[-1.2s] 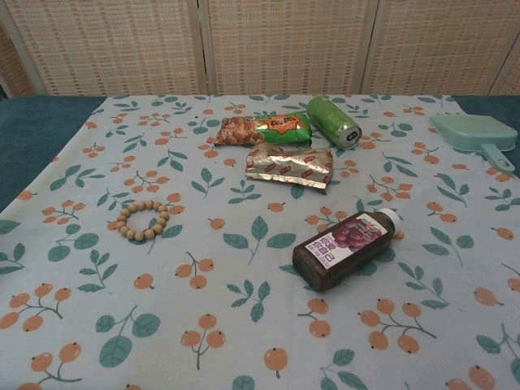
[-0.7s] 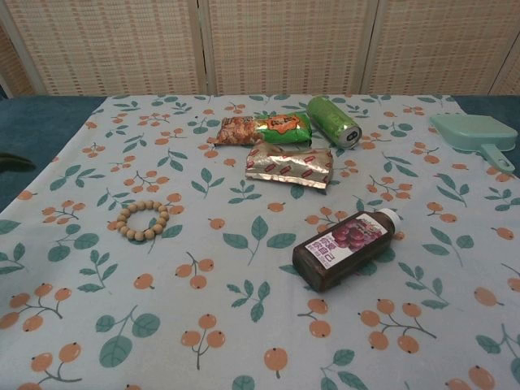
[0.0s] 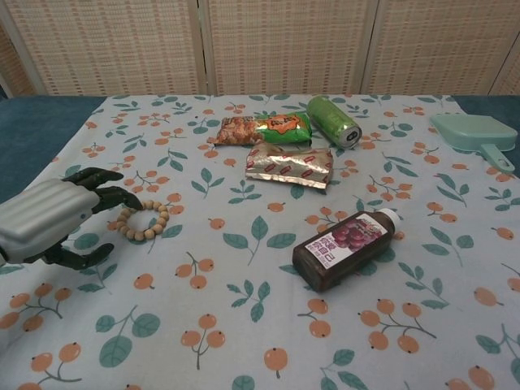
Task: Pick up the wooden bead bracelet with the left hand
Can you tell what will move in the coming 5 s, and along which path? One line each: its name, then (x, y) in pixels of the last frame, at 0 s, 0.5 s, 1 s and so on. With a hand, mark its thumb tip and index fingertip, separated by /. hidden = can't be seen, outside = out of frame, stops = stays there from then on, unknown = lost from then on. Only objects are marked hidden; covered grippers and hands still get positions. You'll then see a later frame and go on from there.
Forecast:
wooden bead bracelet: (143, 220) (139, 221) (135, 223) (124, 199) (110, 168) (80, 121) (80, 91) (83, 74) (98, 98) (110, 117) (119, 127)
five-fingered robot hand: (112, 245)/(142, 207) (120, 247)/(137, 225) (122, 247)/(129, 235) (118, 206)/(120, 201) (114, 158)/(112, 156) (85, 109)/(80, 107) (86, 74)/(79, 71) (80, 49)/(84, 54) (84, 67)/(96, 82) (91, 88)/(106, 103) (103, 106)/(119, 113)

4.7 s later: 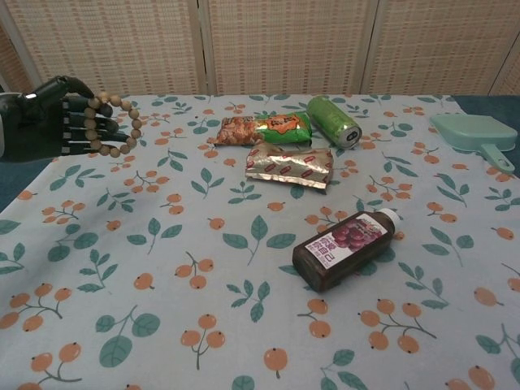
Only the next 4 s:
wooden bead bracelet: (113, 124) (123, 129) (123, 124) (119, 132) (119, 139) (120, 140) (112, 142) (130, 212) (133, 229)
five-fingered robot hand: (93, 97)/(109, 110) (109, 111)/(125, 115) (105, 103)/(125, 110) (105, 95)/(117, 118) (101, 112)/(114, 124) (106, 133)/(120, 128) (103, 144)/(120, 136) (99, 199)/(130, 209) (98, 199)/(126, 151)

